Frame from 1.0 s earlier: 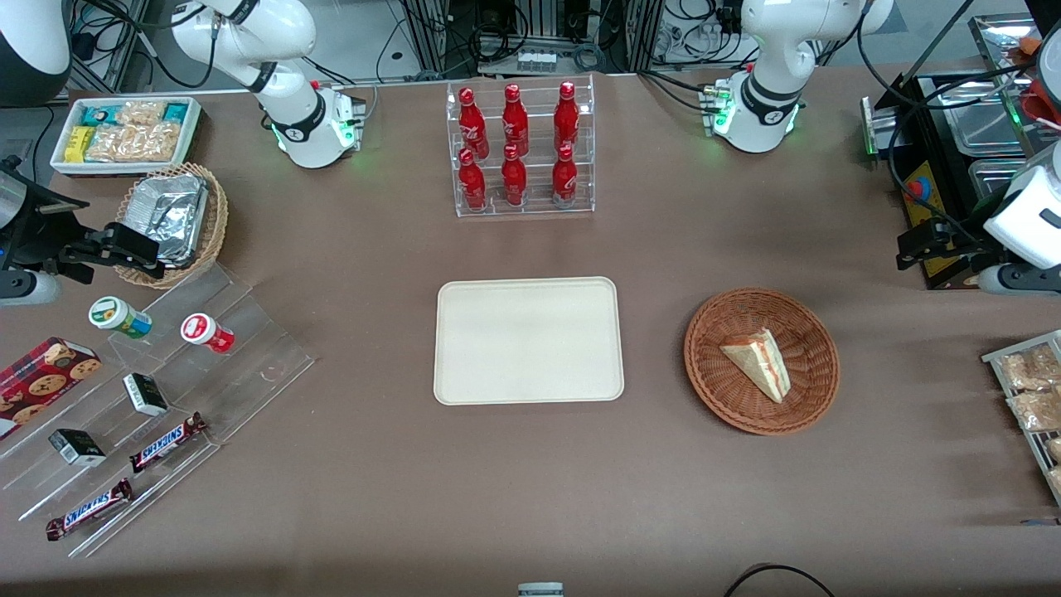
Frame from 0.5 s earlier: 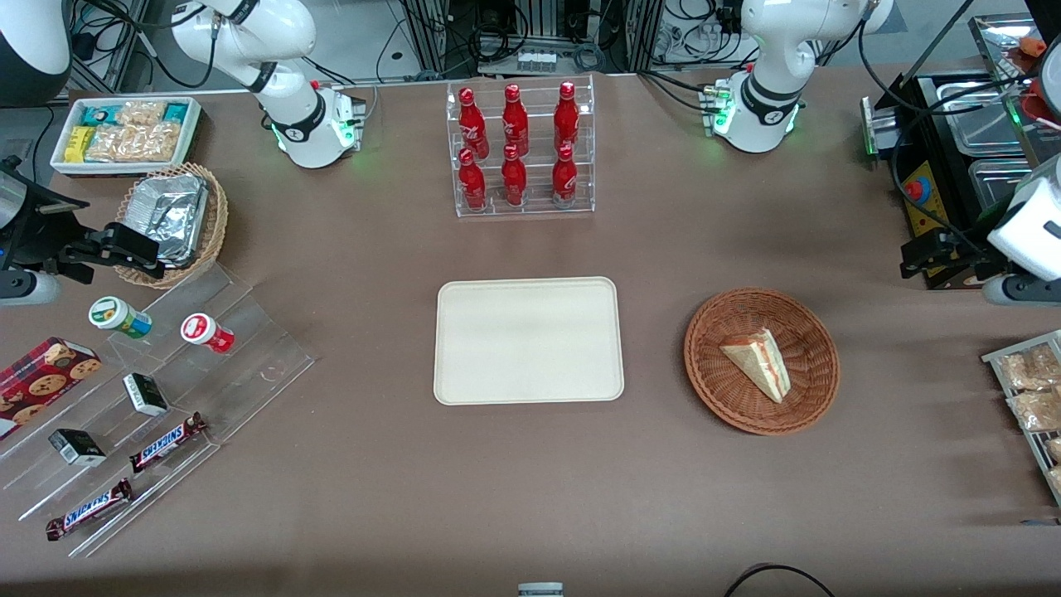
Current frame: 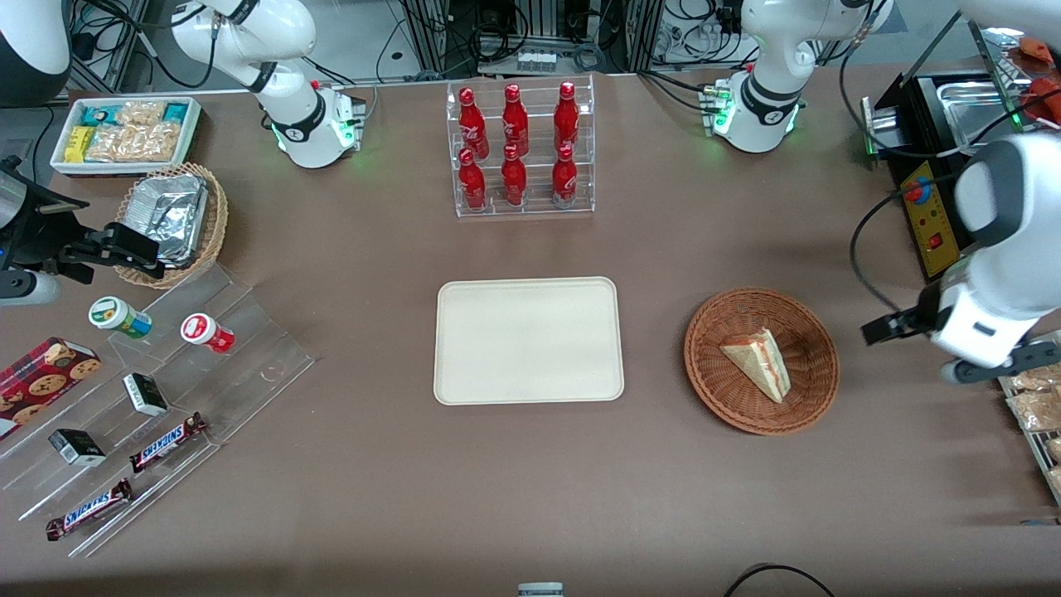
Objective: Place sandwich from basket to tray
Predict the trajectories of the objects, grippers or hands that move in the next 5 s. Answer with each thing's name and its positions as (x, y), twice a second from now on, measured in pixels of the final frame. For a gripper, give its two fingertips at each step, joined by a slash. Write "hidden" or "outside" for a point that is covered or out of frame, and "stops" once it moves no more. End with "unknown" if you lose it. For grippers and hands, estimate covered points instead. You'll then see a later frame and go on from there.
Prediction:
triangular sandwich: (758, 363) (758, 363) (758, 363) (758, 363) (758, 363) (761, 358) (756, 345) (697, 330) (598, 328) (553, 335) (546, 338)
gripper: (870, 339)/(926, 325) (800, 358)/(842, 331) (775, 362)/(811, 334) (763, 361)/(797, 334) (747, 366)/(780, 340) (753, 358)/(769, 345) (767, 327)/(775, 323) (694, 313)/(703, 310) (590, 305)/(600, 304) (548, 316)/(555, 316) (542, 321)/(549, 321)

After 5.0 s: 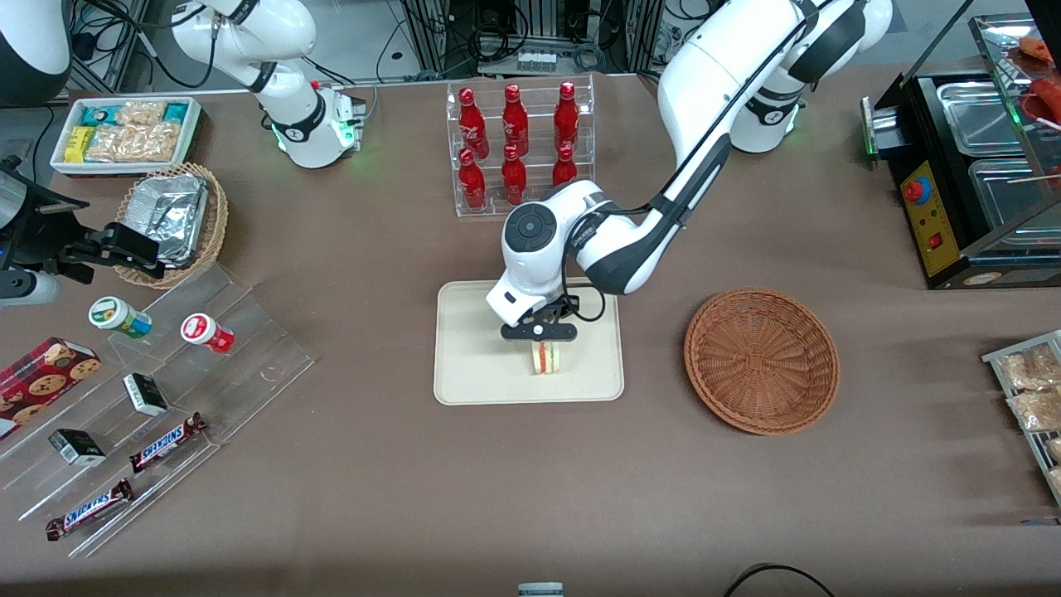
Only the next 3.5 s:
gripper: (542, 321)/(549, 321) (538, 325)/(557, 325) (536, 320)/(584, 316) (621, 297)/(678, 288) (780, 257)/(847, 259) (854, 255)/(921, 257) (872, 252)/(936, 251) (887, 251)/(955, 251)

